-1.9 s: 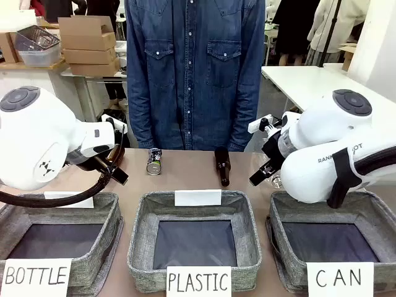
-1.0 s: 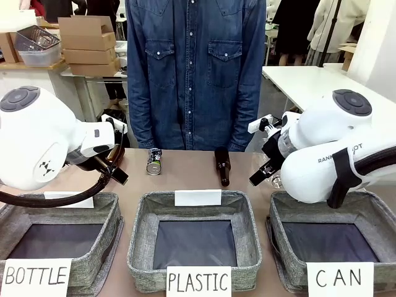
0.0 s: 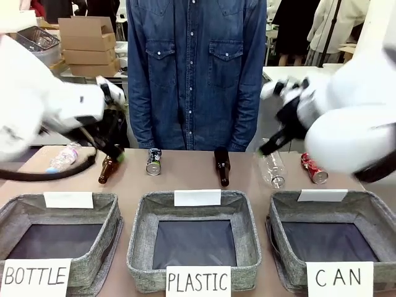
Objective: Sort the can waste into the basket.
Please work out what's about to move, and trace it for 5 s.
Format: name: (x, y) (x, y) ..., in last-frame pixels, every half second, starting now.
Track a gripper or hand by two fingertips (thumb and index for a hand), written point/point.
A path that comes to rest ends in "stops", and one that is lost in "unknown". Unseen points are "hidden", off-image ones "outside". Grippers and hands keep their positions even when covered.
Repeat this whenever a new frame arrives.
brown glass bottle: (112, 162) (112, 162) (112, 162) (112, 162) (112, 162) (112, 162) (110, 163) (155, 120) (188, 61) (178, 75) (102, 170)
hand on the left: outside outside outside outside outside (163, 128)/(160, 134) (129, 156)/(115, 160) (163, 110)/(160, 129) (180, 60)/(201, 67) (170, 68)/(191, 80) (110, 154)/(105, 176)
robot's left gripper: (121, 159)/(101, 142) (112, 148)/(96, 124) (67, 154)/(52, 151) outside/(6, 132) (13, 96)/(24, 133) (3, 94)/(15, 132) stops
robot's right gripper: (279, 139)/(258, 154) (304, 118)/(283, 134) (320, 147)/(305, 144) (390, 131)/outside (385, 117)/(395, 78) (365, 119)/(362, 86) (356, 142)/(330, 131) (357, 145)/(330, 139) (334, 149)/(310, 151) (326, 156)/(303, 159) (325, 164)/(302, 167)

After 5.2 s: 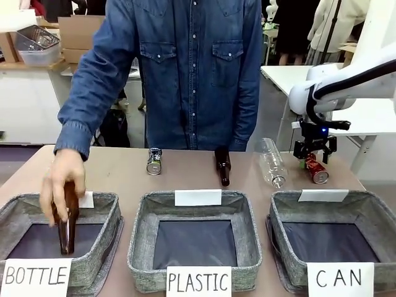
brown glass bottle: (66, 214) (61, 235) (56, 233) stops
large clear plastic bottle: (271, 163) (271, 163) (271, 163) (271, 163) (271, 163) (271, 163) (271, 163) (271, 163) (272, 163) (262, 143) (242, 104)
crushed red can: (314, 168) (314, 168) (315, 165) (318, 157) (346, 139) (375, 141) (370, 171) (369, 184) (368, 190) (348, 216) (324, 245)
hand on the left: (81, 195)/(64, 220) (76, 217)/(75, 235) (113, 153)/(94, 150) outside outside outside outside outside outside outside outside
hand on the right: outside outside outside outside outside outside outside (237, 123)/(234, 130) (248, 142)/(260, 148) (250, 131)/(272, 145) (241, 90)/(259, 115)
robot's left gripper: outside outside outside outside outside (44, 128)/(52, 168) (21, 113)/(33, 156) stops
robot's right gripper: (325, 163)/(303, 167) (313, 171)/(309, 171) (315, 170)/(307, 171) (311, 169)/(311, 169) (328, 147)/(328, 147) (358, 144)/(358, 144) (360, 200)/(360, 200) (364, 203)/(364, 203) (356, 195)/(372, 211) (353, 196)/(367, 210) (343, 188)/(360, 202)

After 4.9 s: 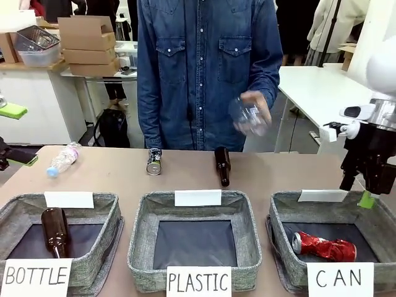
large clear plastic bottle: (248, 116) (220, 59) (211, 71) (199, 147) (187, 224) (186, 238) stops
crushed red can: (324, 247) (322, 238) (322, 243) stops
hand on the right: (241, 98)/(266, 126) (238, 58)/(230, 74) (227, 63)/(222, 84) (205, 134)/(197, 152) (183, 205)/(173, 221) (200, 146)/(195, 156) outside outside outside outside outside
robot's left gripper: (21, 114)/(34, 157) (22, 114)/(34, 157) (22, 115)/(34, 157) (22, 115)/(34, 157) (22, 115)/(34, 157) (22, 115)/(34, 157) (53, 128)/(51, 159) (123, 147)/(96, 159) (137, 148)/(110, 160) (156, 146)/(132, 155) (165, 161)/(142, 163)
robot's right gripper: (347, 190)/(365, 206) (354, 163)/(372, 154) (335, 138)/(332, 108) (343, 141)/(341, 103) (340, 140)/(336, 105) stops

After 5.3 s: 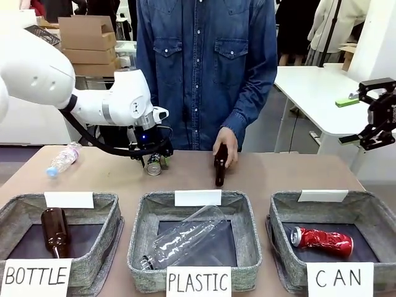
brown glass bottle: (56, 233) (56, 233) (56, 233) (56, 233) (56, 233) (56, 234) (57, 234) (59, 234) (64, 233) stops
crushed black and green can: (154, 161) (151, 161) (127, 151) (70, 137) (60, 135) hidden hidden hidden hidden (137, 154) (232, 188)
dark brown glass bottle: (221, 164) (209, 74) (203, 38) (202, 33) (177, 34) (130, 98) (77, 178) (35, 241) stops
hand on the left: outside outside (189, 121)/(196, 134) (193, 55)/(201, 67) (188, 32)/(174, 41) (141, 95)/(122, 107) (85, 176)/(66, 192) (64, 219)/(50, 238) (160, 136)/(164, 147) outside outside
hand on the right: (214, 154)/(226, 166) (215, 73)/(211, 80) (214, 44)/(201, 48) (214, 39)/(211, 47) (210, 105)/(205, 110) (217, 131)/(214, 136) (228, 143)/(228, 150) (236, 152)/(239, 160) outside outside outside
robot's left gripper: (164, 166)/(149, 167) (160, 164)/(148, 165) (145, 156)/(135, 156) (77, 140)/(70, 140) (72, 141)/(67, 141) (47, 117)/(45, 117) outside outside outside (157, 166)/(154, 159) (255, 209)/(249, 197)
robot's right gripper: (340, 140)/(337, 105) (340, 140)/(337, 105) (340, 140)/(337, 105) (340, 140)/(337, 105) (340, 140)/(337, 105) (340, 140)/(337, 105) (341, 140)/(337, 104) (340, 140)/(337, 105) (340, 140)/(337, 105) outside outside

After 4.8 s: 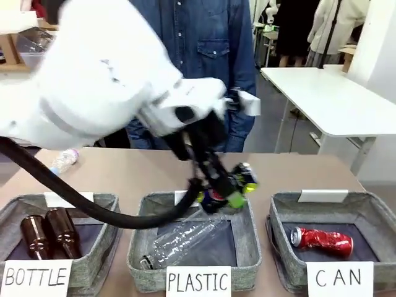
small water bottle with blue cap: (64, 159) (64, 159) (64, 159) (84, 154) (151, 113) (205, 59) (205, 77) (210, 140) (214, 203) (229, 230) (234, 234)
crushed black and green can: (227, 188) (238, 188) (309, 196) (338, 205) (328, 221) (312, 249) (316, 249) stops
hand on the left: outside outside outside (92, 146)/(67, 146) (156, 111)/(152, 117) (197, 54)/(222, 63) (196, 70)/(217, 78) (206, 122)/(210, 145) (216, 174)/(203, 211) (238, 210)/(217, 236) (235, 181)/(228, 198)
robot's left gripper: (233, 199)/(228, 189) (249, 202)/(243, 190) (325, 210)/(318, 197) (348, 216)/(342, 204) (353, 219)/(342, 198) (356, 219)/(340, 190) (339, 242)/(324, 205) (188, 178)/(180, 161) (76, 128)/(73, 152) (64, 117)/(62, 146) (68, 122)/(64, 148)
robot's right gripper: outside outside outside outside outside outside outside (368, 152)/(366, 115) (299, 126)/(302, 79) (314, 106)/(323, 56) (308, 108)/(316, 58)

